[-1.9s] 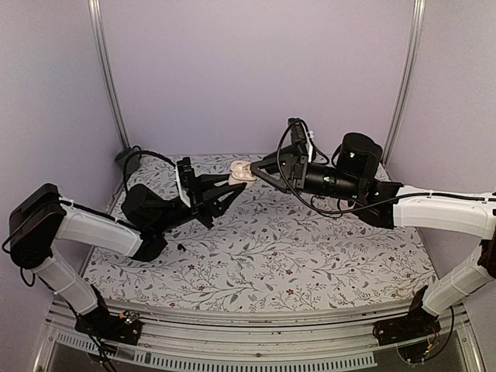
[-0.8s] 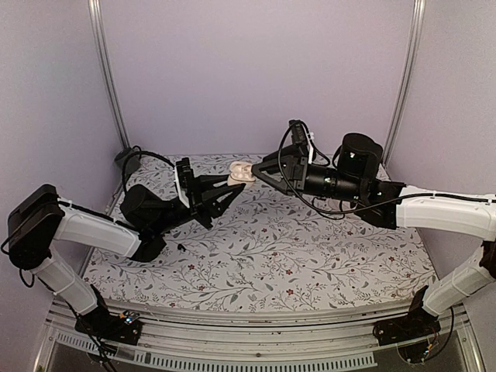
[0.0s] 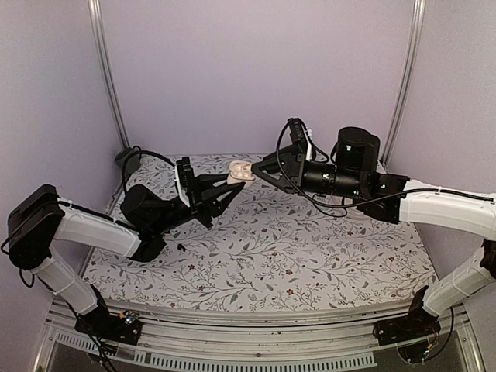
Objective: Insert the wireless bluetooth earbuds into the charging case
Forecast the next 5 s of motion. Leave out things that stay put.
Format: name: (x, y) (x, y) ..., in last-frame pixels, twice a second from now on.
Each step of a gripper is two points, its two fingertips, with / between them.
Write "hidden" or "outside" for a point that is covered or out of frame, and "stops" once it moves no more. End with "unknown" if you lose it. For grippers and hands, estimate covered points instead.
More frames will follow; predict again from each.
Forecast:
white charging case: (241, 174) (240, 173) (240, 174) (239, 173) (238, 172) (235, 168) (231, 163) stops
white earbud: (248, 170) (247, 170) (247, 170) (246, 170) (246, 169) (245, 164) (244, 159) stops
robot's left gripper: (238, 177)/(240, 184) (237, 176)/(240, 183) (237, 177)/(240, 183) (236, 177)/(239, 183) (236, 176)/(238, 182) (228, 167)/(231, 174) stops
robot's right gripper: (254, 168)/(256, 170) (254, 168)/(256, 170) (254, 169)/(256, 171) (253, 170)/(256, 171) (253, 171)/(257, 173) (258, 185)/(265, 188) (256, 166)/(267, 169) (251, 158)/(264, 160) (248, 160)/(261, 160) (248, 161)/(261, 161) (247, 165)/(261, 165)

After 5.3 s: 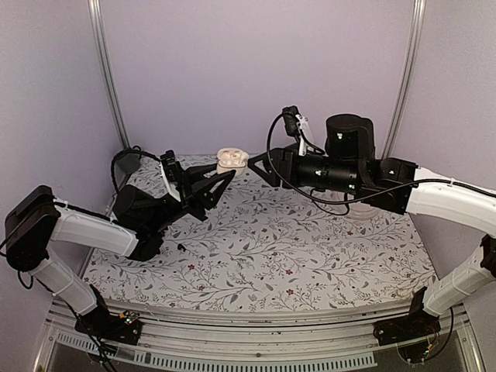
robot's right gripper: (248, 163)/(263, 163) (247, 154)/(262, 154) (243, 159)/(257, 157) (249, 150)/(256, 151) (243, 158)/(249, 160) (243, 159)/(248, 161) (242, 162)/(248, 164) (240, 167)/(247, 167) (248, 157)/(257, 158) (256, 154)/(265, 155) (249, 155)/(257, 156)

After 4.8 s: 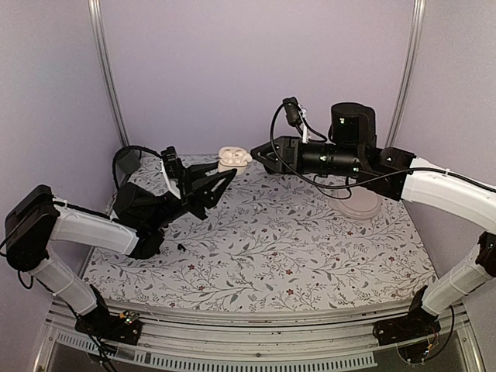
robot's right gripper: (251, 154)/(260, 155) (248, 156)/(257, 156) (248, 157)/(256, 157) (247, 159)/(256, 160) (249, 159)/(258, 159) (245, 163)/(254, 162) (247, 161)/(258, 160) (245, 155)/(256, 155) stops

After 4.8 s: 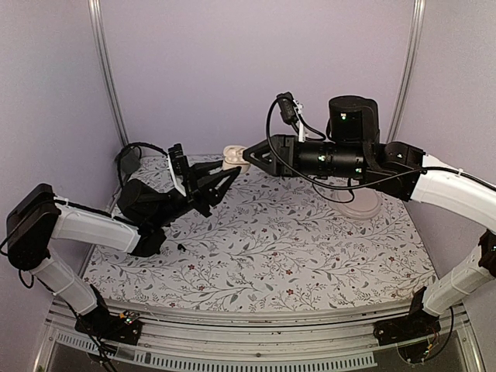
white earbud: (243, 157) (245, 158) hidden (253, 160) (254, 160) (255, 159) (256, 160) (253, 159) (252, 159) (254, 161) (256, 163)
robot's right gripper: (242, 156)/(253, 157) (244, 156)/(252, 157) (240, 162)/(247, 163) (247, 155)/(255, 156) (267, 156)/(273, 156) (259, 163)/(265, 163) (253, 170)/(259, 169) (251, 164)/(260, 163) (266, 157)/(275, 151) (264, 172)/(271, 163) (263, 166)/(270, 158)

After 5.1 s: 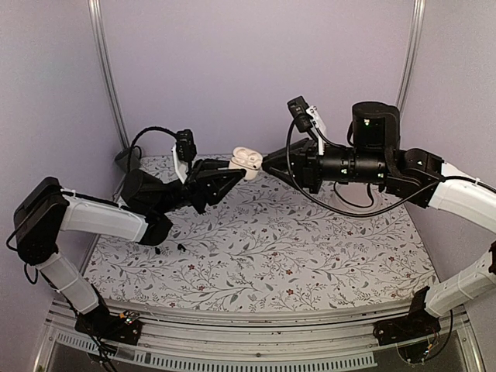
white charging case: (246, 163) (245, 162) (244, 159) (245, 156) (246, 154) (245, 151) (247, 153) (247, 154) (248, 154) (250, 153) (252, 157)
white earbud: (257, 163) (255, 161) (255, 157) (255, 154) (257, 152) stops
robot's left gripper: (243, 166)/(241, 172) (243, 166)/(241, 172) (243, 164)/(241, 170) (243, 160)/(241, 165) (245, 158)/(245, 163) (243, 155)/(243, 160) (245, 157)/(245, 163) (246, 158)/(246, 163) (246, 158)/(247, 164) (249, 158)/(250, 164) (249, 162)/(250, 170)
robot's right gripper: (263, 166)/(270, 158) (260, 165)/(266, 158) (260, 160)/(266, 155) (258, 157)/(263, 153) (257, 157)/(262, 153) (260, 158)/(267, 154) (263, 157)/(268, 153) (260, 159)/(264, 156) (260, 157)/(263, 155) (260, 153)/(262, 151) (266, 153)/(275, 149)

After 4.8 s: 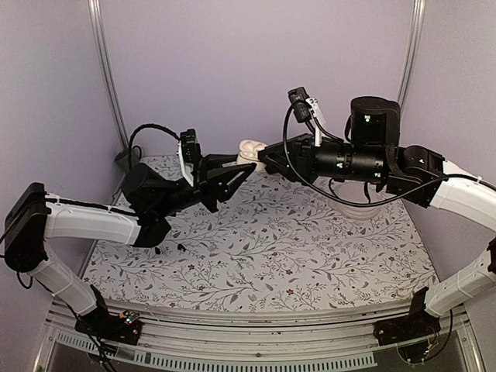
white charging case: (252, 155) (252, 160) (252, 165) (252, 169) (253, 172) (252, 178) (252, 181) (246, 180) (235, 177) (222, 172) (216, 170)
white earbud: (259, 150) (259, 156) (259, 162) (260, 168) (260, 172) (259, 177) (259, 181) (252, 179) (241, 174) (227, 169) (222, 167)
robot's left gripper: (251, 160)/(252, 167) (245, 169)/(245, 177) (246, 170)/(246, 178) (250, 170)/(249, 178) (247, 171)/(246, 186) (250, 180)/(249, 193) (250, 185)/(250, 194) (250, 186)/(249, 194) (237, 182)/(239, 188) (216, 175)/(218, 181) (213, 175)/(216, 180)
robot's right gripper: (260, 154)/(267, 150) (266, 151)/(273, 147) (259, 162)/(265, 157) (260, 162)/(261, 161) (260, 165)/(261, 164) (259, 171)/(260, 169) (260, 174)/(261, 173) (256, 174)/(262, 167) (267, 168)/(276, 161) (277, 249)/(286, 245) (270, 261)/(276, 256)

